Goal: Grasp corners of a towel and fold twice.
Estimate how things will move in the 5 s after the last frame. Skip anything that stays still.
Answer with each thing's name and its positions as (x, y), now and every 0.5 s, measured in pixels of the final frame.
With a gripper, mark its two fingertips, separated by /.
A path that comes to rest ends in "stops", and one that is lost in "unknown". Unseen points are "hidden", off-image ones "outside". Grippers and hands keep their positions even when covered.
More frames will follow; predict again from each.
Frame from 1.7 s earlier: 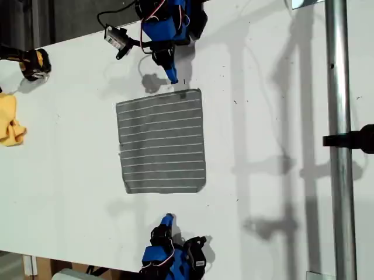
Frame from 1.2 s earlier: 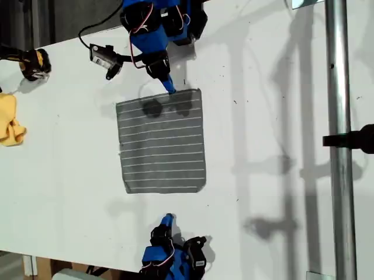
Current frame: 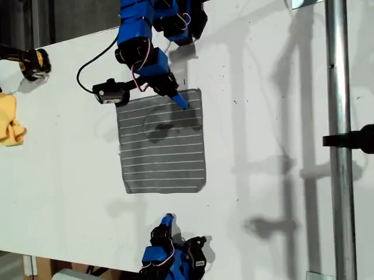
robot's left gripper: (170, 212)/(170, 213) (170, 212)/(170, 213) (170, 212)/(170, 213) (170, 212)/(170, 213) (170, 212)/(170, 213) (170, 212)/(170, 213) (169, 212)/(170, 212) (167, 205)/(167, 205) (179, 188)/(179, 188) (184, 184)/(177, 191) (191, 182)/(182, 190)
robot's right gripper: (174, 87)/(180, 102) (179, 88)/(188, 106) (188, 82)/(194, 99) (187, 86)/(191, 101) (189, 87)/(193, 101) (191, 88)/(191, 90) stops

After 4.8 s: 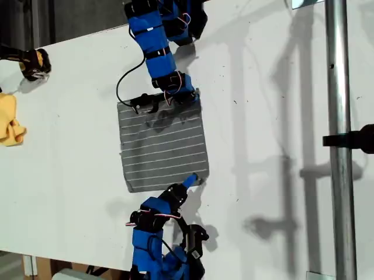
grey striped towel: (163, 142) (163, 142) (163, 142) (163, 143) (162, 143) (161, 143) (153, 142) (143, 143) (127, 145) stops
robot's left gripper: (188, 183)/(178, 191) (197, 182)/(187, 190) (201, 180)/(192, 188) (201, 179)/(200, 179) (200, 176)/(200, 177) (189, 180)/(189, 181) (160, 178)/(159, 179) (132, 178)/(132, 178) (117, 182)/(117, 183) (115, 183)/(115, 183) (104, 184)/(104, 184)
robot's right gripper: (192, 89)/(192, 89) (192, 89)/(192, 89) (192, 89)/(192, 89) (191, 91)/(192, 91) (191, 95)/(191, 95) (179, 96)/(179, 96) (148, 103)/(148, 103) (121, 109)/(121, 109) (94, 106)/(94, 106) (106, 106)/(106, 106) (84, 104)/(84, 104)

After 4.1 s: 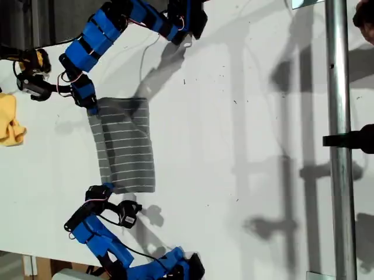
robot's left gripper: (115, 182)/(115, 182) (115, 182)/(114, 183) (105, 184)/(105, 185) (126, 185)/(126, 185) (138, 187)/(137, 187) (140, 189)/(137, 200) (129, 195)/(126, 208) (138, 206)/(138, 210) (155, 213)/(155, 213) (163, 210)/(163, 210) (164, 210)/(164, 210)
robot's right gripper: (92, 105)/(92, 105) (104, 105)/(104, 105) (86, 104)/(86, 104) (115, 105)/(115, 105) (131, 101)/(131, 101) (137, 93)/(140, 105) (114, 80)/(114, 97) (125, 64)/(123, 80) (141, 67)/(137, 81) (138, 71)/(133, 88) (126, 86)/(123, 103)

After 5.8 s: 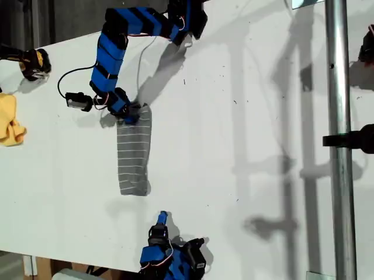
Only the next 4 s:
grey striped towel: (133, 149) (133, 138) (134, 126) (134, 126) (134, 134) (133, 138) stops
robot's left gripper: (164, 210)/(164, 210) (164, 210)/(164, 210) (164, 210)/(164, 210) (164, 210)/(164, 210) (164, 210)/(164, 210) (164, 210)/(164, 210) (164, 210)/(164, 210) (166, 209)/(166, 209) (173, 210)/(173, 210)
robot's right gripper: (131, 109)/(131, 115) (132, 98)/(132, 99) (130, 75)/(130, 75) (114, 107)/(114, 108) (117, 127)/(117, 127) (119, 140)/(118, 144) (102, 140)/(97, 159) (120, 91)/(120, 91) (165, 69)/(165, 69)

